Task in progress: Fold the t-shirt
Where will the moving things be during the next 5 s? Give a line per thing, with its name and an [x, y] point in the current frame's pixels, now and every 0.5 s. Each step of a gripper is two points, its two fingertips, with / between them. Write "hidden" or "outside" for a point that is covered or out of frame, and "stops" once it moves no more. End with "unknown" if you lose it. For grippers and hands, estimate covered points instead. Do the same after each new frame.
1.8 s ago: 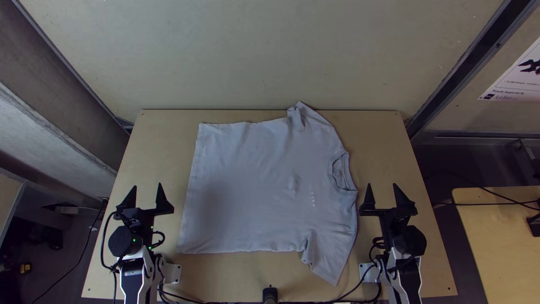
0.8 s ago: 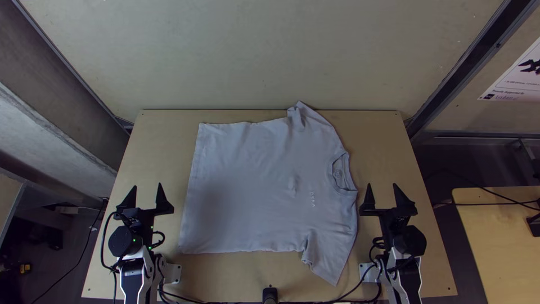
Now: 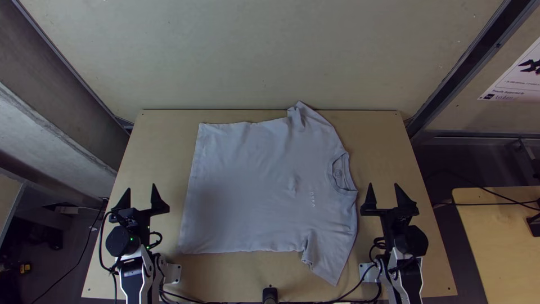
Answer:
robot's left gripper: [130, 189]/[158, 185] [120, 170]/[151, 168] [97, 108]/[132, 106] [131, 89]/[160, 87] [160, 93]/[185, 92] [178, 112]/[199, 111] [185, 124]/[205, 124] [189, 125]/[209, 126] [189, 123]/[208, 123] [189, 118]/[209, 119] [189, 117]/[210, 117]
robot's right gripper: [369, 183]/[395, 183] [387, 157]/[418, 157] [392, 107]/[426, 108] [378, 75]/[410, 76] [347, 84]/[372, 85] [336, 94]/[359, 96] [332, 95]/[354, 96] [331, 98]/[352, 100] [321, 113]/[340, 114] [313, 120]/[332, 120] [313, 114]/[331, 114]

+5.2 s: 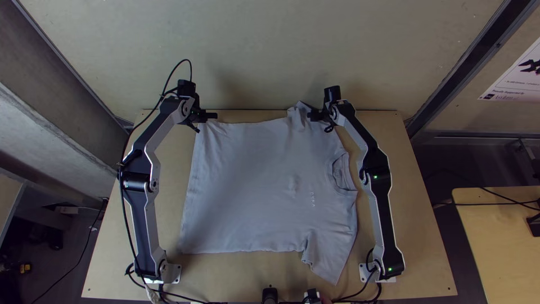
gray t-shirt: [272, 189] [272, 189] [272, 186] [272, 183] [271, 189] [271, 194] [271, 198] stops
robot's left gripper: [189, 117]/[210, 117] [189, 117]/[210, 117] [188, 109]/[209, 109] [189, 109]/[210, 109] [187, 119]/[208, 119] [180, 126]/[201, 126] [179, 145]/[200, 146] [180, 158]/[202, 158] [183, 163]/[204, 164] [174, 154]/[196, 155] [161, 177]/[185, 180]
robot's right gripper: [313, 116]/[331, 117] [313, 118]/[332, 118] [324, 114]/[343, 115] [332, 110]/[352, 112] [335, 117]/[357, 119] [336, 133]/[359, 134] [337, 154]/[360, 153] [337, 172]/[360, 172] [342, 174]/[364, 175] [354, 161]/[378, 165] [360, 172]/[388, 175]

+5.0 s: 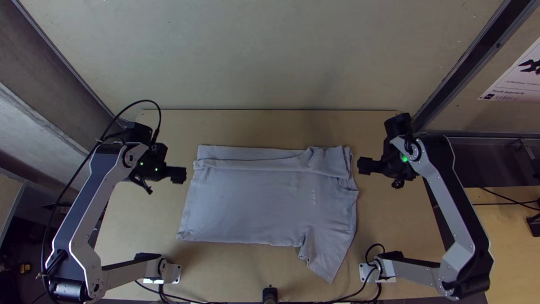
gray t-shirt: [271, 200] [271, 200] [271, 200] [271, 200] [272, 200] [272, 200] [273, 199] [274, 196] [275, 194] [273, 182] [273, 175]
robot's left gripper: [161, 177]/[185, 180] [161, 217]/[183, 228] [168, 228]/[188, 240] [171, 232]/[190, 245] [173, 228]/[193, 239] [174, 226]/[195, 237] [174, 224]/[194, 235] [174, 222]/[195, 232] [174, 208]/[196, 217] [169, 189]/[192, 196] [174, 168]/[196, 174]
robot's right gripper: [360, 172]/[388, 175] [347, 213]/[374, 210] [349, 223]/[376, 219] [349, 239]/[374, 234] [342, 251]/[366, 248] [333, 257]/[357, 252] [331, 258]/[354, 253] [327, 253]/[349, 247] [333, 231]/[357, 228] [342, 202]/[366, 203] [342, 182]/[365, 183]

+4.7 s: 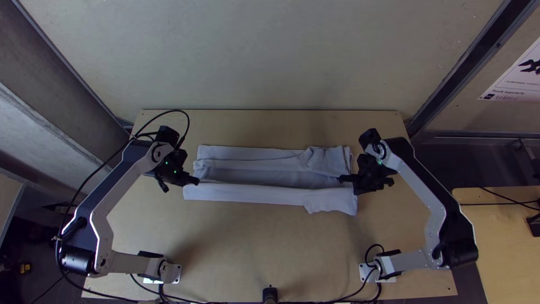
gray t-shirt: [273, 177] [273, 174] [273, 171] [273, 170] [273, 170] [273, 170] [273, 170] [275, 170] [280, 170] [258, 170] [239, 169]
robot's left gripper: [170, 181]/[193, 187] [176, 158]/[197, 164] [182, 152]/[202, 158] [178, 150]/[197, 151] [169, 149]/[184, 143] [169, 164]/[180, 156] [187, 169]/[198, 164] [209, 167]/[222, 162] [217, 166]/[234, 164] [196, 168]/[213, 164] [141, 162]/[160, 158]
robot's right gripper: [343, 193]/[366, 194] [341, 172]/[363, 174] [336, 164]/[357, 165] [350, 146]/[371, 149] [363, 126]/[387, 131] [363, 125]/[388, 131] [355, 129]/[380, 135] [357, 133]/[382, 140] [359, 138]/[384, 144] stops

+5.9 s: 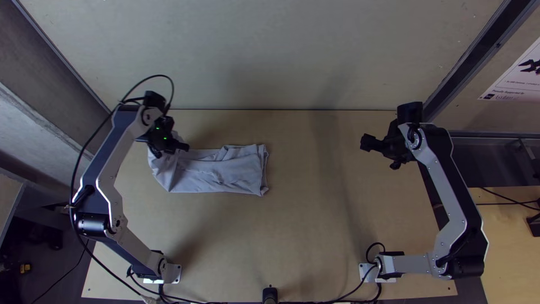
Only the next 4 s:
gray t-shirt: [210, 167] [219, 169] [225, 170] stops
robot's left gripper: [157, 150]/[181, 155] [189, 152]/[212, 161] [217, 162]/[238, 171] [254, 156]/[275, 160] [248, 152]/[270, 155] [183, 108]/[209, 108] [115, 101]/[148, 100] [110, 137]/[143, 136] [116, 170]/[149, 169]
robot's right gripper: [360, 146]/[384, 154] [364, 153]/[387, 161] [366, 155]/[389, 164] [366, 158]/[389, 166] [369, 156]/[393, 162] [383, 113]/[411, 117] [404, 80]/[443, 79] [406, 121]/[446, 119] [380, 172]/[412, 170]

